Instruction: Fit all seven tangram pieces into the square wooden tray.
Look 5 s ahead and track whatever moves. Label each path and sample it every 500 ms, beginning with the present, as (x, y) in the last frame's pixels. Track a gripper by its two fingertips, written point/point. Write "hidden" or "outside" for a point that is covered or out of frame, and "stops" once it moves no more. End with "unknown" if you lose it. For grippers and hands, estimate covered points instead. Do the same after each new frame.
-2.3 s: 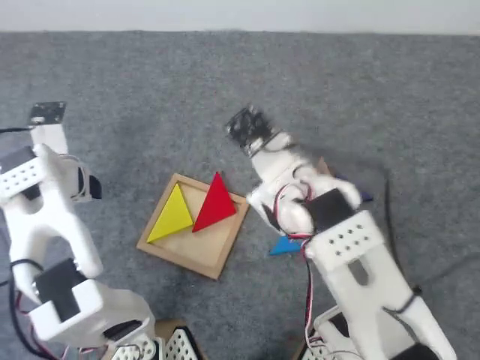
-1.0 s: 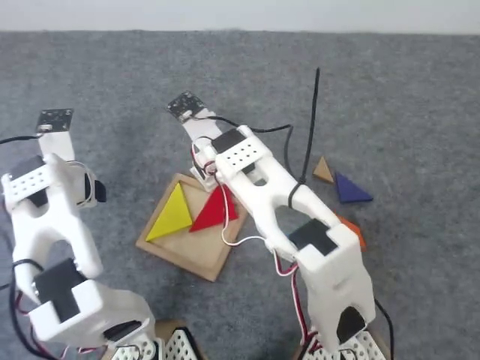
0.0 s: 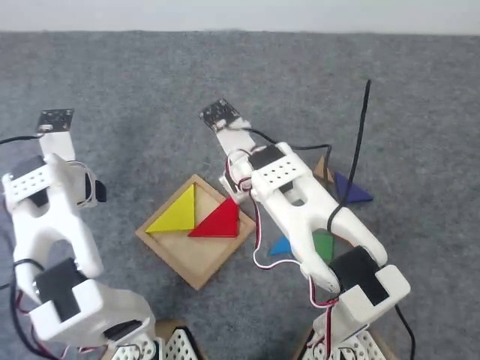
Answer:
square wooden tray: (196, 230) (198, 232) (201, 236) (201, 237) (201, 237) (202, 237) (202, 237) (202, 237) (202, 237) (203, 235) (206, 231)
large yellow triangle: (178, 214) (182, 214) (189, 214) (190, 214) (190, 214) (190, 214) (191, 214) (191, 214) (191, 214) (193, 212) (198, 206)
large red triangle: (221, 221) (223, 226) (223, 237) (218, 241) (218, 242) (219, 244) (219, 245) (219, 245) (219, 245) (219, 243) (220, 239)
left gripper: (89, 204)/(106, 201) (89, 204)/(106, 201) (97, 202)/(114, 200) (119, 223)/(136, 228) (140, 260)/(155, 270) (150, 257)/(165, 268) (154, 251)/(170, 262) (157, 250)/(174, 260) (161, 252)/(179, 259) (166, 246)/(185, 250) (169, 236)/(189, 238)
right gripper: (241, 197)/(250, 192) (228, 209)/(236, 203) (240, 221)/(248, 216) (239, 232)/(247, 226) (240, 234)/(249, 228) (243, 238)/(251, 232) stops

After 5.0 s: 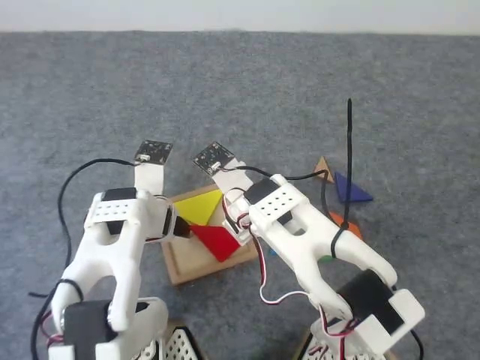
square wooden tray: (206, 231) (205, 227) (204, 223) (204, 223) (203, 223) (199, 220) stops
large yellow triangle: (198, 206) (201, 202) (203, 198) (203, 198) (202, 197) (198, 196) stops
large red triangle: (220, 239) (223, 235) (225, 231) hidden hidden (222, 228) (221, 229) (220, 226) (221, 219) (224, 212) (224, 213)
left gripper: (169, 236)/(189, 238) (166, 212)/(186, 211) (149, 189)/(171, 184) (97, 181)/(120, 173) (82, 183)/(106, 174) stops
right gripper: (244, 238)/(252, 232) (250, 233)/(258, 227) (246, 238)/(253, 232) (208, 264)/(214, 256) (197, 249)/(203, 242) (219, 227)/(227, 221) (253, 224)/(261, 217) (234, 254)/(242, 247) (216, 253)/(223, 246) (220, 227)/(228, 220) (231, 221)/(239, 214)

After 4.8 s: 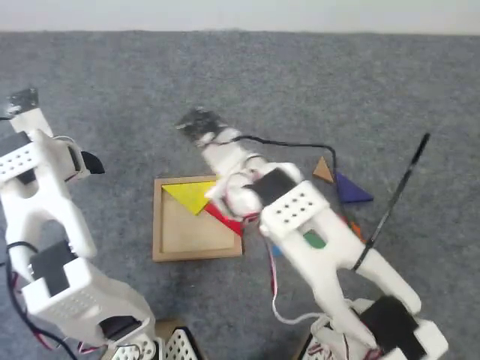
square wooden tray: (197, 218) (197, 218) (197, 218) (197, 218) (197, 218) (214, 210) (242, 194) (247, 190) stops
large yellow triangle: (195, 194) (195, 194) (195, 194) (195, 194) (195, 194) (209, 186) (235, 172) (241, 167) stops
large red triangle: (226, 211) (220, 215) (218, 216) (218, 216) (217, 216) (233, 206) (261, 189) (266, 187) stops
left gripper: (80, 182)/(105, 173) (80, 182)/(105, 173) (80, 182)/(105, 173) (80, 182)/(105, 173) (80, 182)/(105, 173) (80, 182)/(105, 174) (84, 176)/(110, 168) (104, 175)/(129, 170) (136, 199)/(161, 199) (156, 213)/(180, 216) (156, 214)/(181, 217)
right gripper: (233, 214)/(241, 207) (228, 231)/(236, 225) (226, 234)/(234, 228) (235, 229)/(243, 223) (230, 224)/(238, 218) (244, 206)/(253, 201) (273, 181)/(282, 178) (294, 189)/(304, 186) (331, 218)/(342, 215) (346, 237)/(360, 234) (330, 240)/(345, 234)

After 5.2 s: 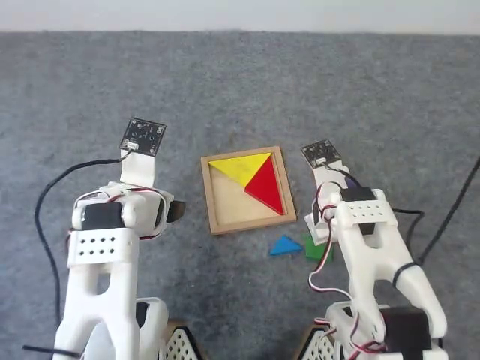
orange parallelogram: hidden (353, 227) (377, 220) (385, 220) hidden hidden hidden (385, 219) (384, 218) (297, 203) (227, 191)
left gripper: (157, 214)/(181, 217) (157, 214)/(181, 217) (157, 214)/(181, 217) (157, 216)/(182, 219) (157, 218)/(182, 222) (158, 221)/(183, 225) (159, 223)/(184, 227) (160, 223)/(185, 228) (160, 223)/(185, 228) (117, 227)/(140, 222) (82, 229)/(104, 218)
right gripper: (323, 241)/(340, 235) (340, 229)/(357, 223) (362, 219)/(379, 216) (370, 218)/(389, 214) (365, 218)/(383, 209) (372, 227)/(389, 215) (369, 225)/(387, 217) (368, 220)/(388, 216) (373, 216)/(392, 215) (286, 202)/(304, 198) (215, 190)/(233, 184)

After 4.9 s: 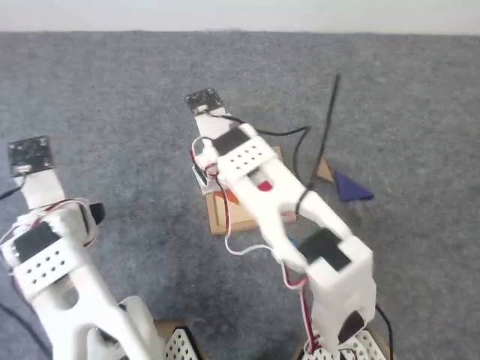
orange parallelogram: (227, 191) (224, 193) (223, 194) (223, 194) (223, 194) (220, 185) stops
left gripper: (83, 229)/(104, 218) (82, 229)/(104, 218) (82, 229)/(103, 218) (82, 229)/(103, 218) (82, 229)/(103, 218) (83, 229)/(104, 217) (89, 226)/(112, 214) (94, 224)/(116, 214) stops
right gripper: (215, 191)/(233, 184) (214, 189)/(232, 183) (217, 191)/(234, 184) (224, 196)/(238, 189) (222, 205)/(233, 199) (217, 197)/(228, 190) (216, 191)/(227, 184) (268, 168)/(280, 164) (299, 195)/(314, 193) (311, 181)/(331, 182) (308, 171)/(330, 169)

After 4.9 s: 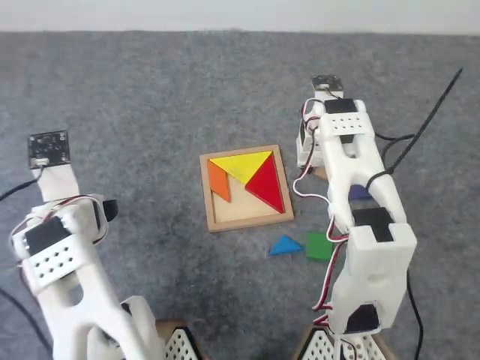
right gripper: (309, 169)/(330, 167) (306, 178)/(328, 175) (305, 173)/(327, 169) (294, 170)/(316, 166) (305, 171)/(326, 167) (315, 169)/(336, 167) (311, 169)/(333, 166) (301, 174)/(324, 170) (305, 182)/(327, 177) (301, 177)/(320, 172) (271, 173)/(289, 166)

